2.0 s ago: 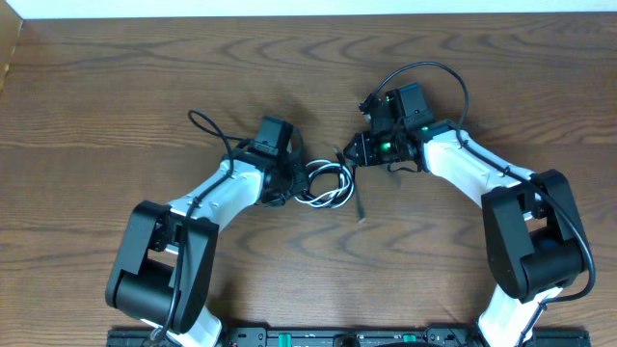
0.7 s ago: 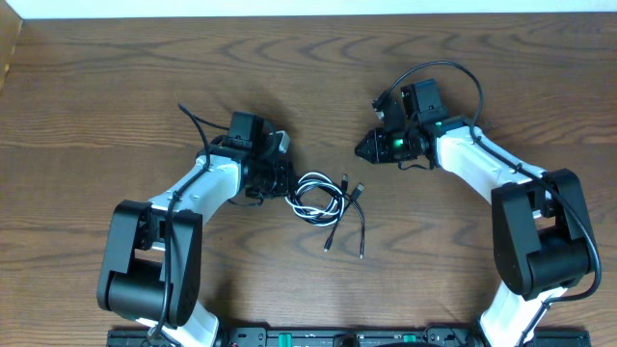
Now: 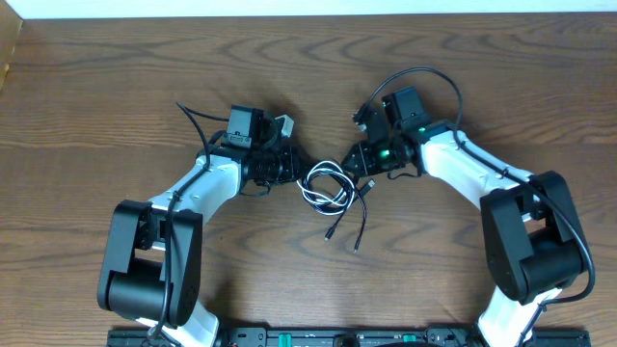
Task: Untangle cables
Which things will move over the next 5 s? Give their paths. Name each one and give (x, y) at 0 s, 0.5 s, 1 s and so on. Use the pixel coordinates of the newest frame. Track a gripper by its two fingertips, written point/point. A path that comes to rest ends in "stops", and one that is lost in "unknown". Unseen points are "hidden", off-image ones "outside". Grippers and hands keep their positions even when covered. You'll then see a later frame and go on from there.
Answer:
white cable: (326, 189) (326, 190) (327, 190) (330, 190) (332, 192) (333, 193) (334, 192) (337, 192) stops
robot's left gripper: (307, 168)/(308, 168) (308, 168)/(309, 168) (308, 168)/(310, 168) (311, 170)/(313, 169) (316, 173)/(317, 173) (300, 190)/(324, 185) (296, 194)/(318, 190) (311, 196)/(319, 195) (317, 179)/(319, 179) (311, 189)/(319, 188) (314, 189)/(322, 186)
robot's right gripper: (342, 166)/(350, 164) (338, 177)/(346, 174) (341, 180)/(348, 177) (343, 179)/(347, 177) (345, 178)/(345, 177) (342, 173)/(343, 173) (351, 161)/(355, 160) (347, 169)/(352, 168) (342, 177)/(348, 175) (337, 175)/(344, 175) (330, 173)/(338, 172)

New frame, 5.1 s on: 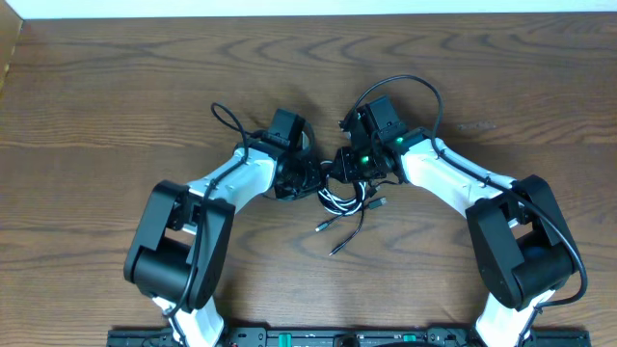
white cable: (340, 191) (340, 189) (342, 187) (342, 183) (342, 178) (345, 175) (350, 173) (352, 173) (352, 174) (344, 179) (334, 183)
black cable: (343, 195) (345, 193) (347, 191) (346, 187) (345, 183) (346, 180) (347, 179) (347, 178) (347, 177) (338, 178) (330, 178)
robot's right gripper: (329, 173)/(337, 172) (327, 179)/(333, 180) (323, 175)/(331, 176) (326, 175)/(326, 175) (325, 163)/(325, 163) (325, 147)/(325, 147) (335, 129)/(335, 129) (367, 97)/(367, 97) (341, 133)/(347, 136) (322, 163)/(335, 161) (312, 175)/(323, 171)

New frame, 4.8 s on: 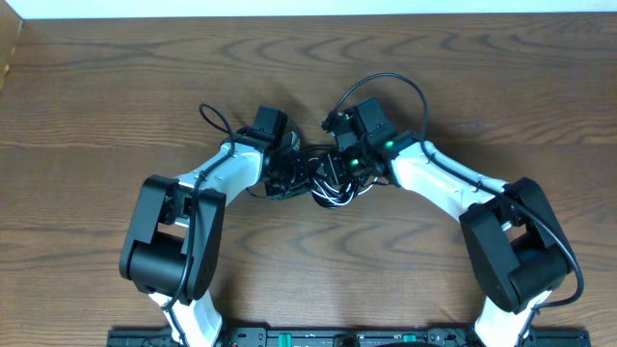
white cable: (338, 182) (332, 183) (329, 184) (331, 183) (335, 180) (338, 179) (341, 178) (345, 179) (347, 179) (347, 176) (344, 168)
black cable: (333, 178) (329, 178) (327, 178) (328, 178) (330, 177) (333, 176) (335, 176) (339, 175) (342, 176) (343, 173) (342, 165)
robot's left gripper: (311, 188)/(314, 187) (308, 189)/(311, 187) (307, 190)/(309, 189) (296, 185)/(309, 178) (291, 174)/(306, 169) (302, 175)/(318, 172) (308, 175)/(325, 173) (313, 176)/(327, 174) (311, 176)/(328, 174) (321, 171)/(323, 171) (324, 135)/(326, 135)
robot's right gripper: (314, 173)/(326, 168) (310, 178)/(320, 173) (311, 179)/(322, 174) (310, 170)/(326, 164) (336, 167)/(355, 163) (341, 180)/(359, 175) (348, 186)/(364, 182) (352, 186)/(369, 181) (361, 185)/(377, 180) (362, 183)/(377, 179) (367, 176)/(368, 176)

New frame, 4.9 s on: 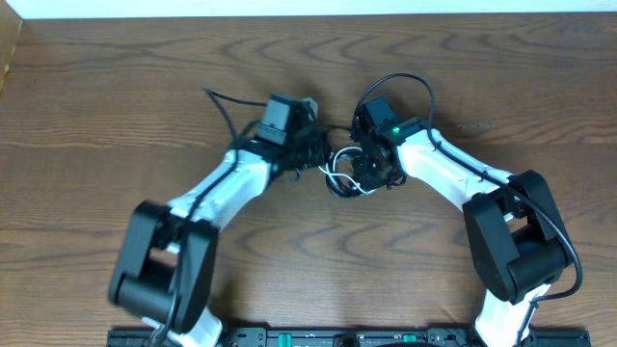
white cable: (346, 172) (337, 160) (332, 154) (335, 152) (339, 152) (343, 151) (338, 150) stops
black cable: (344, 169) (338, 153) (327, 136) (322, 126) (320, 124) (319, 137) (314, 151) (313, 157) (311, 163) (307, 165) (303, 167)
robot's left gripper: (327, 148)/(329, 148) (317, 119)/(318, 118) (294, 103)/(295, 103) (271, 89)/(272, 89) (225, 80)/(227, 80) (189, 91)/(191, 90) (217, 126)/(218, 125) (256, 146)/(257, 145) (240, 161)/(262, 153) (233, 167)/(260, 157) (205, 174)/(244, 162)
robot's right gripper: (366, 179)/(371, 177) (366, 171)/(366, 171) (360, 159)/(361, 158) (358, 152)/(377, 146) (361, 149)/(380, 143) (371, 151)/(388, 147) (361, 145)/(381, 138) (363, 149)/(381, 143) (364, 150)/(378, 145) (352, 155)/(364, 150) (353, 153)/(362, 149)

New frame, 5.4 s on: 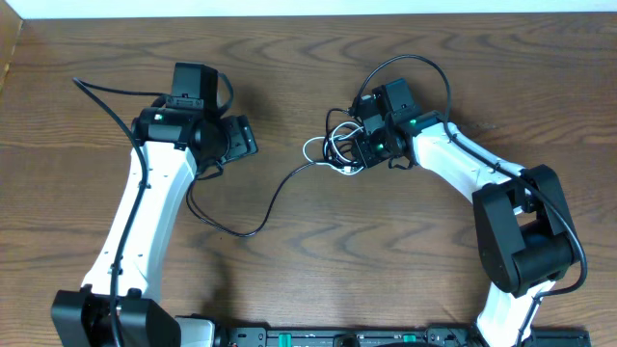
white cable: (336, 149) (337, 149) (337, 149) (340, 149) (343, 151) (340, 148) (338, 150) (340, 166) (345, 171) (350, 176) (354, 180)
black cable: (300, 169) (300, 169) (300, 169) (301, 169) (304, 167) (302, 165) (301, 167) (303, 173) (306, 176) (308, 178) (312, 180)
robot's left gripper: (215, 153)/(251, 140) (265, 147)/(299, 141) (304, 146)/(314, 144) (316, 146)/(329, 145) (319, 150)/(326, 150) (310, 151)/(311, 151) (311, 156)/(312, 156) (320, 166)/(321, 166) (320, 168)/(330, 168) (322, 171)/(331, 171) (332, 178)/(336, 178)
robot's right gripper: (353, 151)/(361, 148) (354, 152)/(363, 148) (358, 151)/(361, 149) (359, 151)/(360, 151) (359, 151)/(360, 151) (370, 151)/(371, 150) (361, 155)/(371, 150) (351, 157)/(362, 152) (355, 173)/(368, 166) stops

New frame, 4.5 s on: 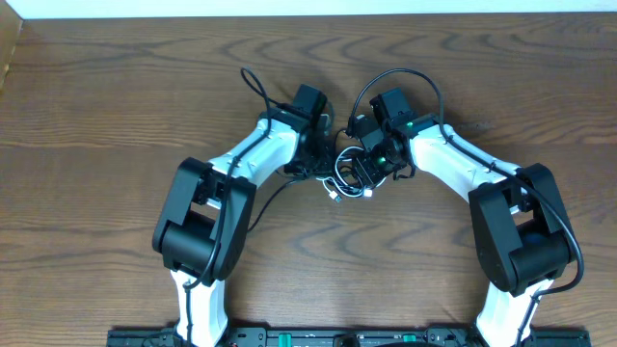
white cable: (350, 176) (354, 180) (350, 179) (335, 172) stops
robot's left gripper: (323, 172)/(332, 172) (331, 178)/(336, 178) (321, 176)/(329, 177) (294, 173)/(305, 173) (285, 171)/(301, 171) (276, 132)/(297, 132) (303, 146)/(305, 146) (310, 155)/(311, 155) (320, 155)/(329, 156) (321, 157)/(332, 158) (297, 157)/(309, 157)
robot's right gripper: (354, 175)/(366, 167) (355, 176)/(368, 167) (364, 177)/(380, 169) (371, 170)/(388, 161) (368, 167)/(381, 161) (360, 160)/(377, 152) (362, 168)/(368, 165) (362, 170)/(368, 168) (361, 171)/(368, 169) (361, 173)/(365, 171) (355, 176)/(361, 173)

